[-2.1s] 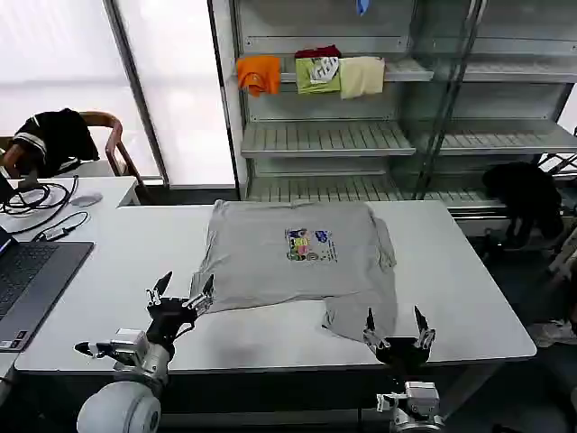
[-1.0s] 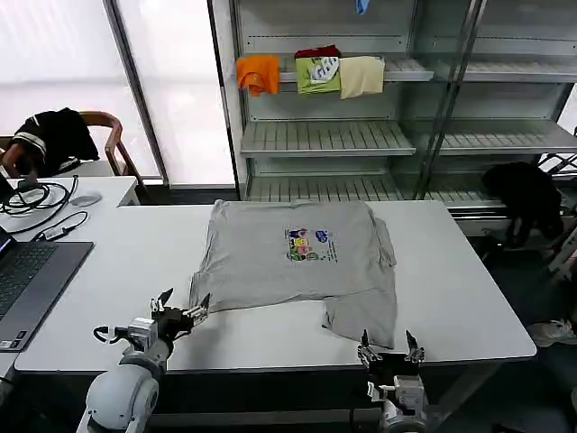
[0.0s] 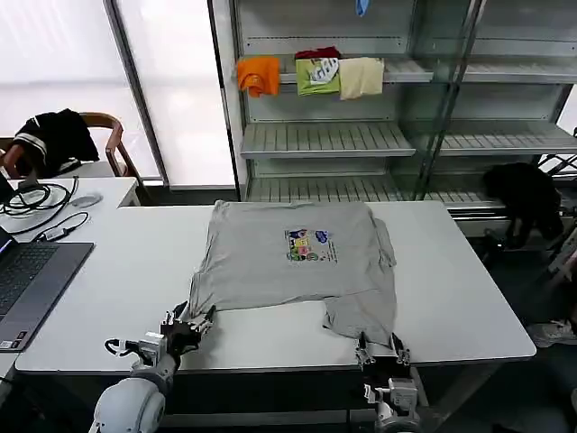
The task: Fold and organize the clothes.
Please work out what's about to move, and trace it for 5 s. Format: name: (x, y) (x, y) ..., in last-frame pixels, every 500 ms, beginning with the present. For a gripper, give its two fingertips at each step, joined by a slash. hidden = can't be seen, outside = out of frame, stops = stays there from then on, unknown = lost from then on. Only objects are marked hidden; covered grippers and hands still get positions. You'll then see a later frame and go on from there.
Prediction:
gray printed polo shirt: (299, 262) (299, 260) (299, 259) (299, 257) (298, 248) (296, 240) (295, 236) stops
robot's left gripper: (201, 311)/(202, 311) (205, 319)/(206, 319) (208, 314)/(208, 314) (207, 276)/(207, 276) (209, 248)/(209, 248) (213, 227)/(213, 227) (212, 225)/(212, 225) (196, 229)/(222, 230) (193, 231)/(220, 232) (187, 242)/(216, 244) (188, 252)/(216, 254)
robot's right gripper: (374, 334)/(374, 334) (375, 334)/(375, 334) (369, 318)/(369, 318) (369, 284)/(369, 284) (360, 244)/(360, 244) (349, 218)/(349, 218) (347, 210)/(347, 210) (332, 217)/(359, 216) (340, 221)/(368, 221) (361, 237)/(391, 237) (366, 249)/(395, 248)

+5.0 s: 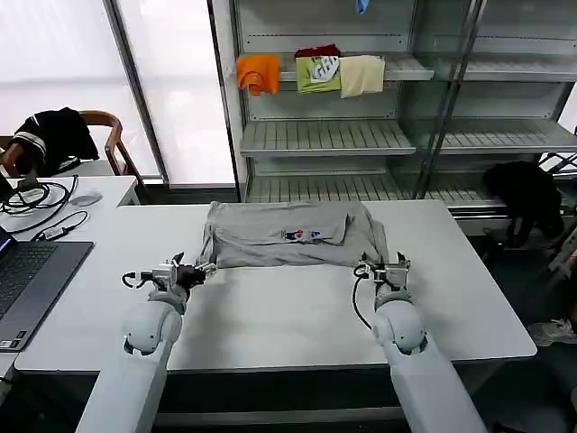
gray printed polo shirt: (295, 235) (295, 235) (295, 236) (296, 241) (297, 251) (299, 270) (302, 289) (302, 297) stops
robot's left gripper: (188, 252)/(216, 254) (198, 260)/(212, 261) (208, 264)/(209, 264) (206, 267)/(207, 267) (199, 270)/(200, 271) (200, 293)/(201, 293) (192, 320)/(193, 320) (174, 331)/(209, 335) (167, 295)/(205, 300) (169, 233)/(204, 241) (185, 205)/(215, 210)
robot's right gripper: (366, 249)/(395, 248) (364, 260)/(393, 260) (380, 266)/(380, 266) (384, 271)/(384, 271) (386, 280)/(386, 280) (392, 304)/(392, 304) (407, 332)/(407, 332) (395, 335)/(433, 340) (411, 292)/(449, 299) (399, 224)/(434, 227) (366, 187)/(394, 187)

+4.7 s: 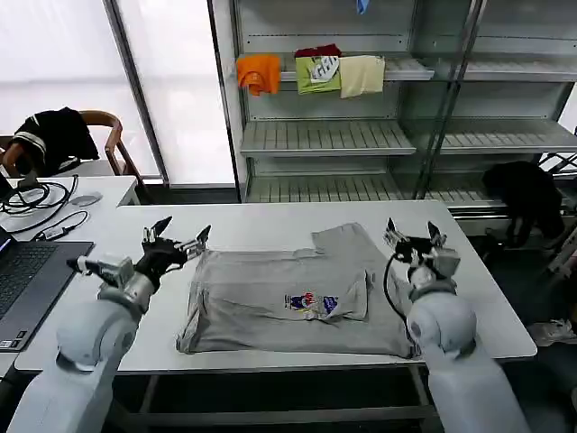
gray printed polo shirt: (302, 298) (302, 298) (302, 298) (302, 298) (302, 298) (300, 298) (296, 295) (291, 292) (288, 295) (287, 302) (289, 310)
robot's left gripper: (175, 213)/(208, 220) (190, 214)/(218, 218) (194, 237)/(220, 241) (193, 248)/(219, 252) (209, 254)/(212, 254) (213, 257)/(214, 258) (210, 249)/(210, 249) (202, 237)/(203, 238) (196, 242)/(196, 242) (195, 259)/(195, 259) (199, 278)/(199, 278)
robot's right gripper: (385, 202)/(417, 203) (358, 192)/(385, 192) (345, 211)/(369, 210) (339, 222)/(363, 220) (345, 228)/(363, 226) (357, 233)/(357, 233) (355, 230)/(355, 230) (357, 205)/(357, 205) (369, 210)/(369, 210) (382, 244)/(382, 244) (384, 276)/(384, 276)

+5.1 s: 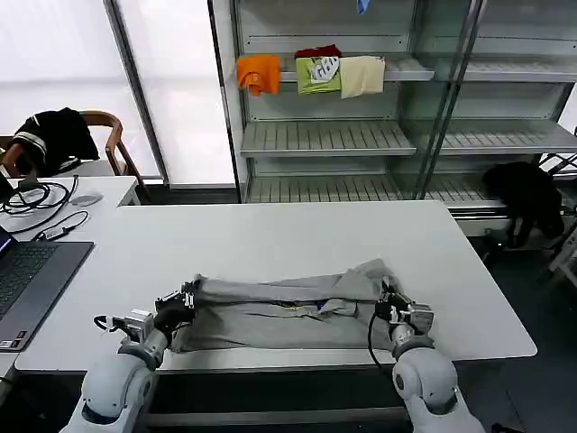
gray printed polo shirt: (289, 312) (291, 314) (291, 314) (291, 314) (290, 314) (286, 313) (265, 312) (176, 304) (171, 304) (174, 304) (188, 303)
robot's left gripper: (199, 281)/(199, 281) (186, 285)/(216, 291) (177, 279)/(209, 282) (176, 290)/(207, 289) (185, 299)/(198, 298) (192, 301)/(192, 301) (173, 293)/(173, 293) (72, 272)/(72, 272) (59, 253)/(59, 253) (139, 258)/(139, 258) (192, 263)/(192, 263)
robot's right gripper: (383, 281)/(383, 281) (368, 292)/(398, 292) (387, 274)/(420, 275) (400, 257)/(435, 259) (402, 253)/(437, 255) (405, 249)/(440, 251) (406, 245)/(441, 247) (404, 244)/(439, 246) (411, 246)/(447, 249) (420, 253)/(456, 256) (417, 261)/(453, 265)

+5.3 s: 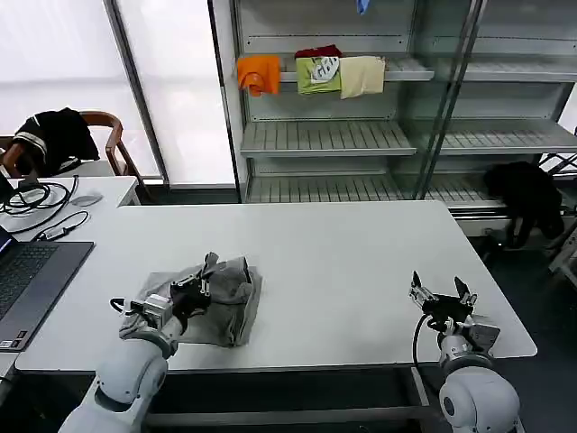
gray printed polo shirt: (197, 303) (200, 304) (201, 305) (201, 305) (201, 305) (201, 305) (201, 305) (202, 305) (203, 305) (179, 300) (137, 291)
robot's left gripper: (214, 267)/(214, 267) (227, 267)/(255, 276) (244, 278)/(273, 283) (219, 249)/(247, 245) (153, 255)/(181, 248) (136, 268)/(165, 261) (142, 286)/(170, 279) (151, 294)/(172, 289) (165, 294)/(166, 294) (160, 290)/(160, 290) (90, 261)/(90, 261)
robot's right gripper: (417, 267)/(453, 271) (416, 273)/(451, 277) (411, 271)/(446, 274) (396, 267)/(430, 270) (381, 266)/(414, 267) stops

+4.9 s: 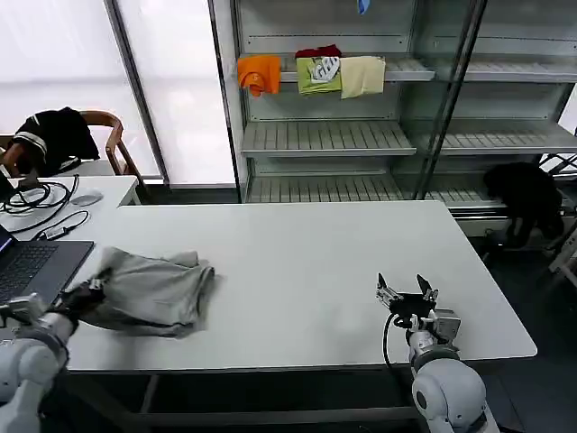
gray printed polo shirt: (148, 293) (94, 281) (140, 280) (208, 279) (242, 283) (250, 287) (256, 291) (255, 292) (258, 292) (276, 289) (297, 285)
robot's left gripper: (109, 268)/(109, 268) (56, 247)/(56, 247) (138, 243)/(138, 243) (246, 251)/(246, 251) (274, 257)/(303, 262) (256, 249)/(285, 251) (188, 238)/(220, 238) (163, 239)/(196, 236) (164, 243)/(197, 240) (168, 245)/(200, 242) (175, 247)/(207, 244)
robot's right gripper: (381, 268)/(414, 269) (382, 272)/(416, 272) (386, 278)/(420, 280) (386, 284)/(419, 285) (376, 282)/(409, 283) (350, 281)/(380, 283) (301, 277)/(328, 284) (279, 284)/(305, 292) (298, 294)/(298, 294) (324, 286)/(324, 286) (336, 267)/(363, 272)

